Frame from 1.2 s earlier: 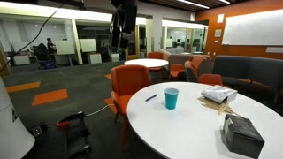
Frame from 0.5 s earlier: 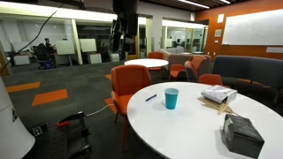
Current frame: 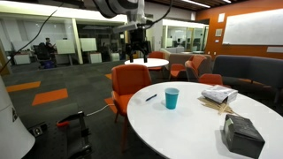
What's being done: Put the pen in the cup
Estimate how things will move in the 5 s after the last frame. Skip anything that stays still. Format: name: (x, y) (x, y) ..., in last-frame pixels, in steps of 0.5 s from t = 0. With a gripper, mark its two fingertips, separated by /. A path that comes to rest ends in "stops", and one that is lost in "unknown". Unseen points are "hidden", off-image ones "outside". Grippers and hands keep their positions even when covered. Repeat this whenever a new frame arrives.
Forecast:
dark blue pen: (151, 98) (151, 98) (151, 98) (151, 98) (151, 98) (151, 97) (151, 93) (150, 89) (152, 83) (158, 78) (162, 77)
gripper: (145, 63)/(132, 63) (153, 79)/(141, 78) (151, 87)/(141, 85) (149, 95)/(142, 93) (150, 99)/(145, 98) (149, 100)/(145, 99) (147, 99)/(147, 99) (147, 94)/(147, 94) (147, 80)/(147, 80) (153, 75)/(153, 75) (160, 69)/(160, 69)

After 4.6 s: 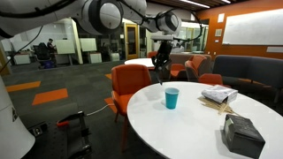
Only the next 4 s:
dark blue pen: (160, 78) (163, 76) (164, 81) (165, 85) (168, 83) (171, 84) (171, 85) stops
gripper: (155, 73)/(155, 73) (161, 69)/(161, 69) (164, 74)/(164, 74) (165, 74)/(165, 74) (168, 72)/(168, 72) (171, 73)/(171, 73) (171, 76)/(171, 76) stops

